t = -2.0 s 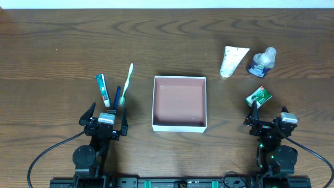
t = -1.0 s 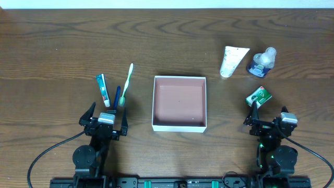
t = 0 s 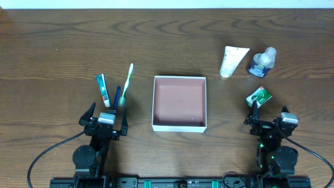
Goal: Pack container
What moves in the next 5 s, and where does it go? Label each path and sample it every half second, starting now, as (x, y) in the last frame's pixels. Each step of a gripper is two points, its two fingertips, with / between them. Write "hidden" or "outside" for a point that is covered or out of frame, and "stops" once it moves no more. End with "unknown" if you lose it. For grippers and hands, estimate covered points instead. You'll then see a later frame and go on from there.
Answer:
white lotion tube: (233, 60) (233, 60) (233, 60) (233, 60) (233, 60) (233, 60) (232, 60) (231, 60) (223, 60) (207, 64) (187, 71)
robot's right gripper: (256, 102)/(283, 107) (255, 99)/(284, 100) (236, 70)/(265, 60) (235, 37)/(262, 27) (234, 52)/(257, 39) (232, 55)/(249, 43) (233, 54)/(245, 46) (235, 52)/(235, 52) (246, 48)/(246, 48) (213, 58)/(213, 58) (181, 72)/(181, 72)

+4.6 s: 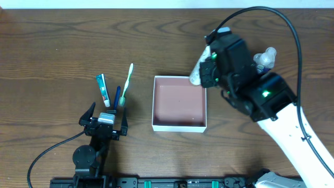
white lotion tube: (201, 66) (183, 72) (165, 79) (161, 81) stops
robot's right gripper: (208, 60)/(208, 60) (174, 73)/(174, 73) (165, 70)/(165, 70) (160, 71)/(167, 71) (154, 71)/(164, 71) (158, 63)/(170, 63) (247, 31)/(264, 38) (273, 41)/(292, 48) (264, 48)/(282, 52) (259, 51)/(275, 52) (264, 53)/(267, 53)

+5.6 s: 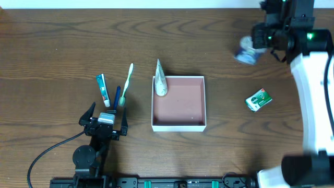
clear pump bottle with blue label: (250, 49) (200, 59) (184, 75) (177, 82) stops
robot's right gripper: (253, 31)/(258, 30) (195, 46)/(200, 43) (180, 64)/(184, 62) (173, 72)/(177, 70) (173, 75)/(177, 73) (170, 74)/(182, 67) (181, 65)/(199, 57) (246, 80)/(270, 86) (254, 89)/(277, 103) (255, 98)/(271, 113) (255, 94)/(269, 109)

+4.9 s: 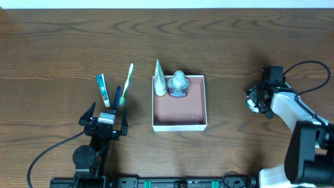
green and white soap box: (259, 101) (253, 90) (248, 79) (242, 68) (208, 78) (198, 82) (196, 83) (195, 88) (195, 102) stops
robot's right gripper: (255, 94)/(269, 109) (258, 96)/(266, 103) (249, 91)/(256, 97) (236, 62)/(244, 64) (200, 76)/(208, 76) (194, 78)/(202, 78) (189, 80)/(201, 80) (187, 77)/(203, 77) (187, 66)/(205, 66) (235, 57)/(259, 66) (263, 72)/(286, 87)

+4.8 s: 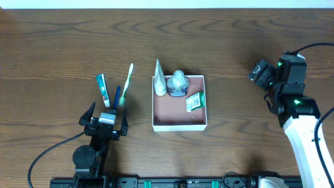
teal toothpaste tube: (103, 89) (103, 89) (103, 89) (103, 89) (103, 89) (103, 89) (102, 85) (101, 74) (145, 71) (167, 91) (177, 115)
robot's left gripper: (98, 99)/(127, 107) (98, 99)/(127, 107) (98, 83)/(128, 91) (107, 63)/(133, 67) (92, 81)/(116, 73) (99, 93)/(114, 86) (106, 93)/(110, 91) (102, 81)/(103, 81) (149, 74)/(149, 74) (174, 100)/(175, 104) (181, 91)/(185, 106)
robot's right gripper: (258, 65)/(281, 79) (261, 80)/(284, 94) stops

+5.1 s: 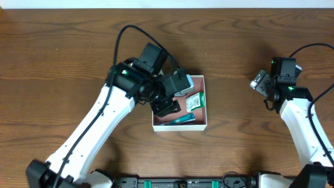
green and white toothbrush: hidden hidden (126, 85) (126, 85) (127, 85) (136, 84) (152, 82) (168, 80) (181, 91) (182, 103) (182, 110)
robot's left gripper: (181, 91)/(186, 106) (122, 68)/(137, 76) (114, 76)/(130, 79) (117, 82)/(131, 84) (128, 88)/(142, 91) (134, 88)/(135, 88) (127, 77)/(128, 77) (149, 75)/(149, 75) (178, 99)/(179, 99) (178, 105)/(178, 106) (176, 95)/(180, 117)

